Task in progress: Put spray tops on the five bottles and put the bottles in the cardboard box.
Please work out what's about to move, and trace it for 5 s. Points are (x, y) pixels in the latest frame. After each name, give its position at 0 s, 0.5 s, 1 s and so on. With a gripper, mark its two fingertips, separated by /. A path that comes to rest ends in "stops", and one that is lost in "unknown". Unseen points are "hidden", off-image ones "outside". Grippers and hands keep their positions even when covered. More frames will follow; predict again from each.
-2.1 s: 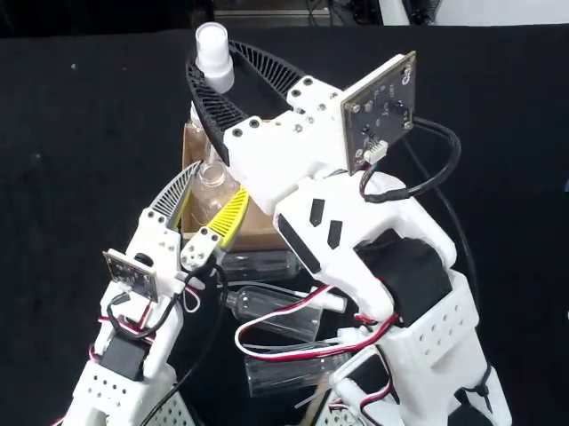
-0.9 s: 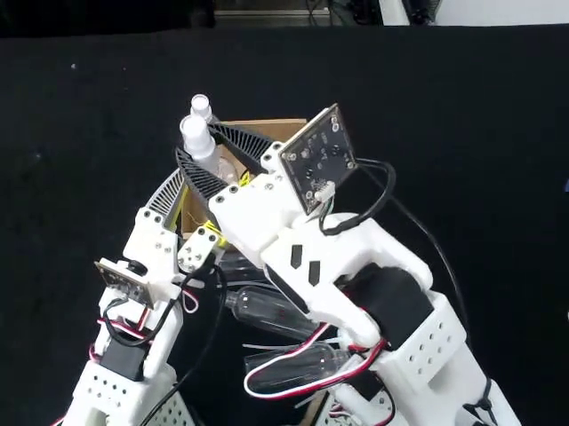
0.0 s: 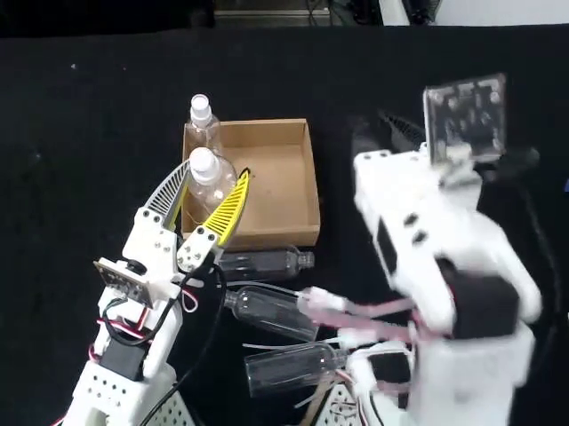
white spray top: (204, 170) (204, 170) (196, 166) (199, 141) (200, 130) (200, 141) (206, 142) (209, 145) (209, 146) (199, 144) (196, 144)
clear plastic bottle: (212, 193) (212, 193) (204, 189) (203, 165) (203, 155) (202, 164) (205, 166) (207, 167) (207, 168) (203, 170) (202, 170)
left gripper: (189, 161)/(248, 170) (189, 161)/(248, 170) (181, 156)/(240, 165) (185, 135)/(235, 142) (186, 126)/(230, 132) (186, 138)/(229, 142) (189, 139)/(234, 144) (191, 139)/(236, 145) (191, 137)/(236, 143) (182, 136)/(245, 149) (174, 128)/(244, 143)
right gripper: (354, 120)/(379, 111) (388, 169)/(398, 163) (379, 186)/(389, 181) stops

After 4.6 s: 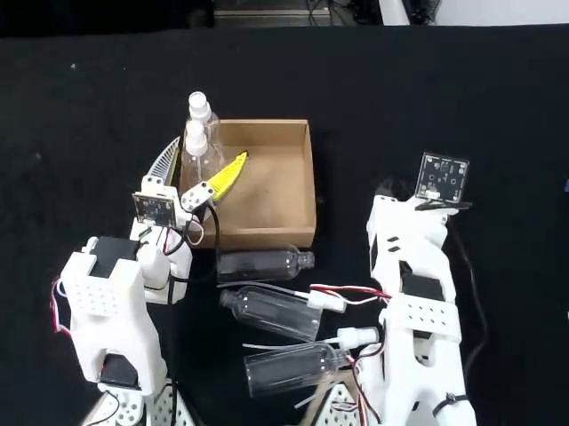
left gripper: (180, 136)/(247, 151) (173, 125)/(243, 141) (163, 145)/(234, 157) (151, 167)/(223, 178) (134, 189)/(207, 195) (133, 199)/(201, 202) (146, 203)/(197, 205) (159, 207)/(194, 208) (174, 208)/(195, 207) (186, 205)/(201, 203) (188, 204)/(202, 203)

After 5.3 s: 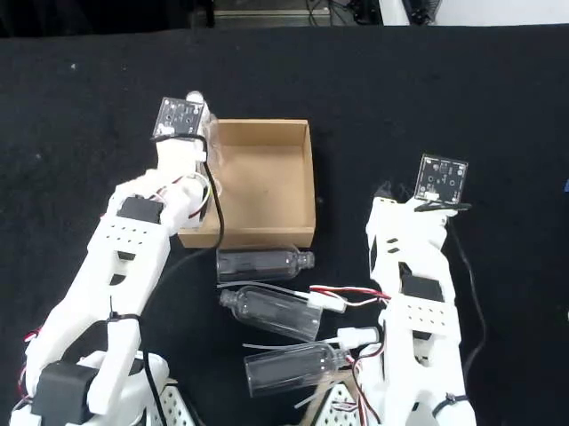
clear plastic bottle: (294, 368) (294, 368) (294, 368) (294, 368) (294, 368) (294, 368) (294, 368) (288, 367) (227, 341) (172, 334) (156, 333)
left gripper: (188, 206)/(202, 205) (174, 197)/(194, 195) (182, 258)/(209, 253) (252, 328)/(272, 353) (282, 349)/(295, 395) (285, 353)/(296, 404) (280, 352)/(290, 402) (271, 353)/(279, 394) (212, 328)/(216, 364) (158, 317)/(161, 353) (138, 315)/(140, 351)
right gripper: (379, 188)/(389, 183) (379, 188)/(389, 183) (379, 188)/(389, 183) (457, 195)/(468, 193) (510, 245)/(519, 247) (526, 269)/(535, 272) stops

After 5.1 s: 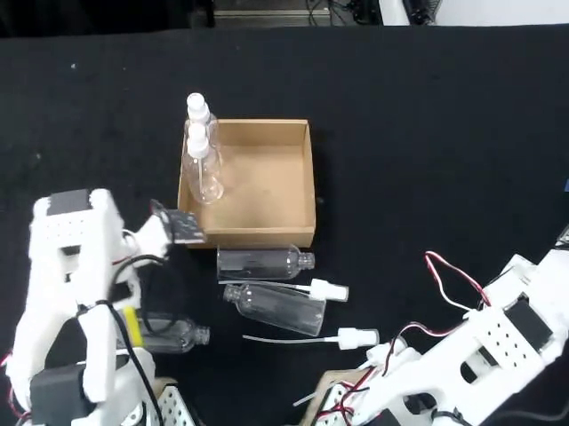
clear plastic bottle: (155, 333) (154, 338) (152, 339) (150, 336) (148, 334) hidden hidden (52, 181) (54, 183) (59, 186) (65, 187)
left gripper: (135, 314)/(137, 351) (179, 320)/(181, 358) (176, 319)/(179, 357) (170, 318)/(173, 355) (162, 316)/(168, 351) (148, 309)/(162, 340) (108, 267)/(135, 283) (52, 200)/(94, 196) (33, 176)/(79, 163) (38, 180)/(81, 166) (44, 180)/(86, 165)
right gripper: (526, 269)/(535, 272) (526, 269)/(535, 272) (526, 269)/(535, 272) (526, 269)/(535, 272) (526, 269)/(535, 272) (526, 269)/(535, 272) (504, 269)/(518, 273) (468, 270)/(488, 275) (435, 277)/(459, 276) (403, 287)/(429, 278) (375, 297)/(400, 280)

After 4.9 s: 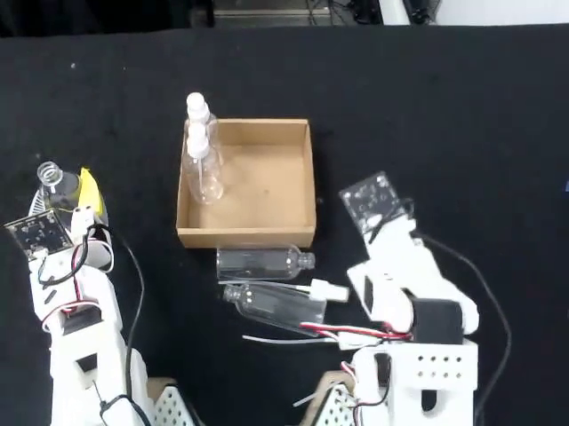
clear plastic bottle: (63, 189) (74, 178) (91, 169) (104, 165) stops
white spray top: (316, 289) (316, 289) (316, 289) (316, 289) (334, 283) (378, 268) (423, 252) (469, 244) (484, 249) hidden hidden
left gripper: (43, 183)/(84, 168) (50, 168)/(96, 152) (65, 156)/(113, 141) (79, 150)/(128, 138) (77, 148)/(127, 137) (77, 148)/(127, 137) (77, 148)/(127, 137) (78, 149)/(128, 137) (81, 153)/(130, 140) stops
right gripper: (378, 296)/(405, 280) (362, 304)/(378, 280) (344, 307)/(352, 280) (331, 304)/(336, 281) (346, 297)/(352, 280) (388, 286)/(398, 273) (429, 276)/(444, 266) (461, 271)/(480, 271) (464, 272)/(483, 279) (466, 278)/(484, 275) (469, 285)/(476, 276)

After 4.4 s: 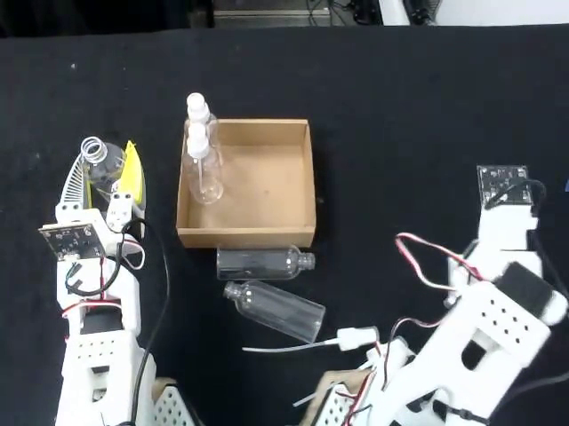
white spray top: hidden hidden hidden (487, 285) (488, 309) (488, 332) (487, 337) (487, 338) (483, 344) hidden (365, 120)
right gripper: (466, 277)/(485, 275) (469, 284)/(478, 276) (471, 291)/(470, 277) (472, 300)/(468, 283) (470, 310)/(474, 295) (467, 320)/(480, 307) (465, 324)/(478, 310) (464, 325)/(477, 312) (464, 328)/(477, 316) (462, 271)/(481, 262) (392, 162)/(419, 154)

